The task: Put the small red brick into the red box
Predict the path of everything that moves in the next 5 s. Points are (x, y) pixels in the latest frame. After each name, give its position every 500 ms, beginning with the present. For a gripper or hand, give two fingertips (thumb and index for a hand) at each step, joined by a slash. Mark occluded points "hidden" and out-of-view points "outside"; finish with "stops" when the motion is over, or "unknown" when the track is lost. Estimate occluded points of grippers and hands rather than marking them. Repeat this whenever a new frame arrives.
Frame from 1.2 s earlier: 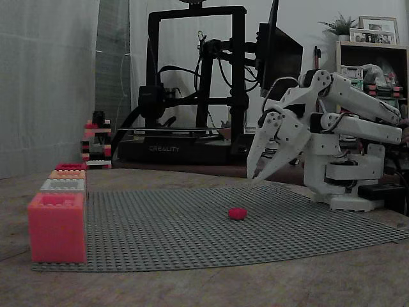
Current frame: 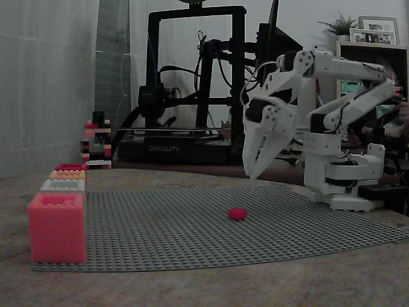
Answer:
small red brick: (238, 214) (238, 214) (238, 214) (238, 214) (235, 215) (228, 208) (177, 169) (104, 133) (78, 139) hidden hidden
human hand: (399, 111)/(395, 107) (398, 104)/(394, 97) (395, 102)/(391, 95) (392, 100)/(389, 93) (391, 99)/(388, 93) (390, 98)/(386, 92) (384, 98)/(380, 93) (371, 99)/(365, 96) (364, 96)/(356, 101) (367, 94)/(360, 99) (375, 94)/(368, 95)
gripper: (248, 175)/(248, 175) (252, 200)/(245, 200) (247, 205)/(237, 204) (244, 212)/(232, 211) (239, 216)/(226, 216) (238, 220)/(229, 220) (194, 187)/(187, 184) (100, 132)/(95, 127) (75, 150)/(72, 145) (73, 154)/(69, 147) (72, 155)/(64, 144)

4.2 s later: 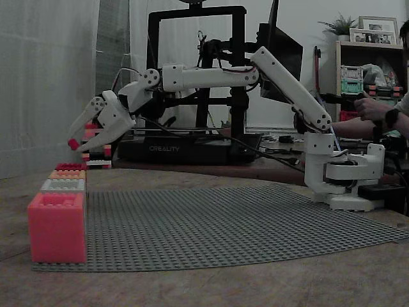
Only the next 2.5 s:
human hand: (363, 93)/(355, 102) (370, 94)/(363, 98) (378, 94)/(372, 93) outside outside outside
gripper: (73, 150)/(69, 145) (72, 154)/(68, 147) (74, 154)/(66, 143) (152, 123)/(152, 123) (238, 168)/(238, 168) (248, 182)/(248, 182)

